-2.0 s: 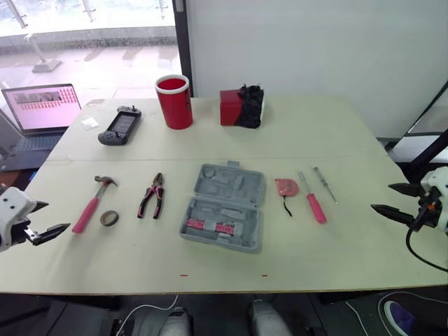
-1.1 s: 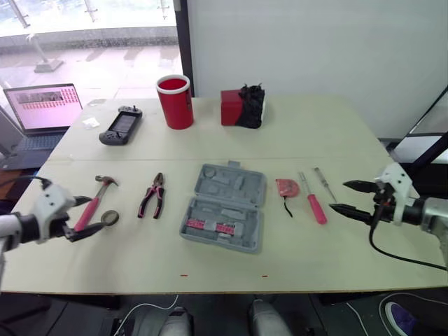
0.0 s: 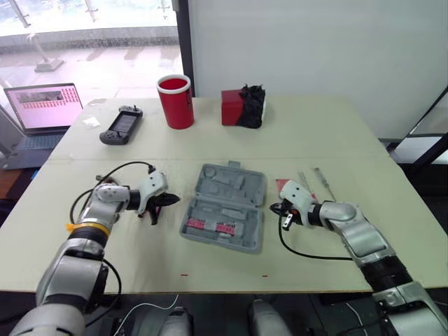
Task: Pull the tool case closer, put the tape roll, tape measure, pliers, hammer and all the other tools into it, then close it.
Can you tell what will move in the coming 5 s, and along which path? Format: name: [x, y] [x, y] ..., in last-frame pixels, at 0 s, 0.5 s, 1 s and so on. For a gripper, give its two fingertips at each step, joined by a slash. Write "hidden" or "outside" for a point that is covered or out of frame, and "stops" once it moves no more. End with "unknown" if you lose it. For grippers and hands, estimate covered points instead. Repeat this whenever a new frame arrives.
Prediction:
grey tool case: [224, 208] [224, 208] [225, 206] [224, 211] [226, 227] [224, 241] [223, 250] [222, 253] [222, 256] stops
left gripper: [179, 198]/[180, 200] [190, 195]/[190, 197] [194, 198]/[194, 200] [193, 205]/[193, 207] [193, 223]/[193, 225] [190, 236]/[190, 238] [188, 244]/[188, 246] [187, 246]/[187, 248] [184, 247]/[184, 249] [189, 251]/[189, 253] [188, 250]/[188, 252]
right gripper: [270, 207]/[270, 209] [259, 205]/[259, 207] [254, 203]/[254, 205] [253, 208]/[253, 210] [257, 221]/[257, 223] [256, 235]/[256, 237] [256, 244]/[256, 246] [257, 248]/[257, 249] stops

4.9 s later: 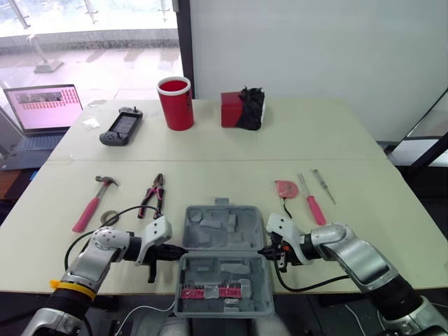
black tape roll: [110, 218] [110, 218] [110, 218] [110, 218] [110, 218] [110, 218] [110, 218] [110, 218] [110, 218] [110, 216] [111, 207]
left gripper: [188, 251]/[188, 252] [186, 249]/[186, 251] [169, 244]/[171, 250] [110, 224]/[123, 243] [78, 223]/[98, 241] [85, 234]/[109, 251] [80, 253]/[110, 267] [99, 218]/[127, 225] [114, 212]/[126, 214] [114, 211]/[125, 213] [117, 203]/[124, 205]
right gripper: [257, 251]/[257, 253] [253, 250]/[253, 251] [287, 242]/[286, 247] [333, 220]/[326, 235] [352, 211]/[341, 231] [280, 202]/[286, 234] [262, 194]/[269, 225] [239, 190]/[239, 224] [239, 192]/[237, 224] stops

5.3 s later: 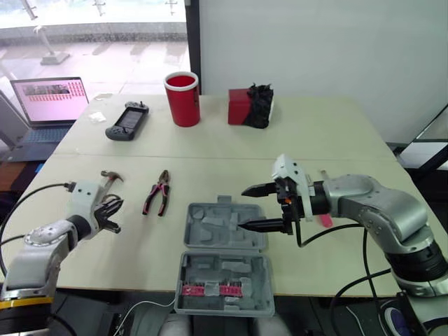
black tape roll: [111, 202] [176, 194] [195, 209] [197, 213] stops
left gripper: [119, 198]/[124, 200] [182, 194]/[186, 199] [199, 210]/[203, 216] [198, 209]/[200, 222] [195, 203]/[196, 225] [203, 197]/[204, 211] [204, 200]/[206, 211] [204, 205]/[205, 213] [205, 207]/[206, 213] [182, 213]/[187, 218] [126, 224]/[139, 229]
right gripper: [241, 195]/[237, 225] [245, 198]/[238, 228] [248, 199]/[239, 228] [248, 199]/[239, 228] [248, 200]/[239, 228] [245, 199]/[236, 227] [245, 197]/[235, 225] [244, 195]/[235, 224] [245, 195]/[236, 224] [266, 199]/[255, 225] [315, 210]/[300, 229]

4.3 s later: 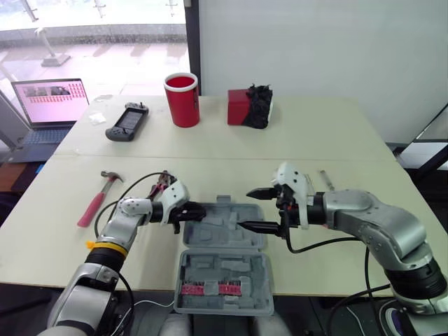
pink tape measure: hidden hidden hidden [287, 188] [287, 188] [287, 188] [287, 188] [287, 188] [287, 189] [288, 202] [291, 231]
left gripper: [205, 209]/[206, 213] [148, 219]/[158, 224] [92, 230]/[111, 236] [61, 229]/[85, 237] [133, 188]/[144, 209] [185, 182]/[190, 210] [174, 188]/[183, 218] [174, 181]/[183, 211] [181, 184]/[190, 213] [191, 187]/[199, 216] [209, 192]/[214, 222]
right gripper: [246, 195]/[237, 223] [295, 205]/[282, 227] [345, 216]/[327, 231] [379, 222]/[357, 232] [346, 212]/[324, 226] [308, 216]/[286, 224] [291, 200]/[274, 207] [288, 197]/[276, 202] [286, 199]/[281, 201] [288, 214]/[285, 215] [293, 246]/[291, 248]

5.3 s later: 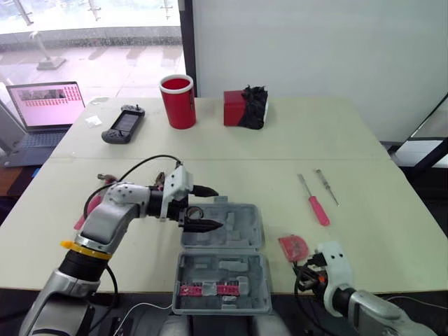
pink tape measure: [293, 249] [298, 258] [299, 258] [299, 258] [299, 258] [299, 255] [271, 204] [249, 213] [246, 214] stops
left gripper: [219, 195]/[223, 225] [223, 195]/[226, 226] [215, 197]/[218, 228] [206, 199]/[211, 229] [196, 202]/[203, 231] [195, 202]/[202, 232] [190, 207]/[200, 235] [186, 211]/[199, 239] [187, 209]/[200, 237] [188, 208]/[201, 236] [191, 210]/[204, 239]
right gripper: [297, 265]/[294, 267] [302, 273]/[288, 276] [320, 243]/[300, 261] [307, 243]/[297, 267] [294, 243]/[295, 273] [293, 242]/[293, 267] [267, 192]/[265, 217] [245, 203]/[244, 225] [243, 204]/[242, 226] [241, 201]/[240, 224] [237, 187]/[234, 214]

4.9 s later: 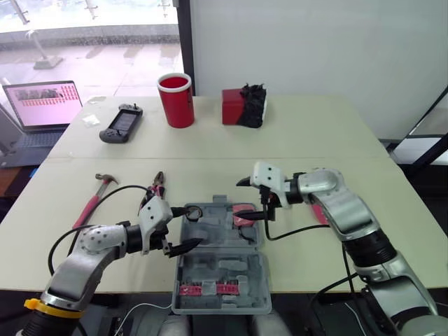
left gripper: [190, 211]/[204, 239] [192, 209]/[204, 238] [192, 208]/[204, 237] [189, 208]/[202, 237] [185, 208]/[199, 236] [151, 218]/[169, 240] [69, 242]/[99, 250] [89, 220]/[116, 223] [126, 184]/[150, 181] [149, 188]/[170, 188] [153, 188]/[169, 189]
right gripper: [236, 185]/[233, 214] [241, 198]/[239, 215] [246, 207]/[244, 214] [251, 202]/[247, 211] [257, 196]/[251, 207] [287, 198]/[276, 210] [356, 211]/[333, 221] [324, 199]/[307, 217] [254, 174]/[247, 204] [258, 187]/[250, 216] [262, 190]/[254, 219]

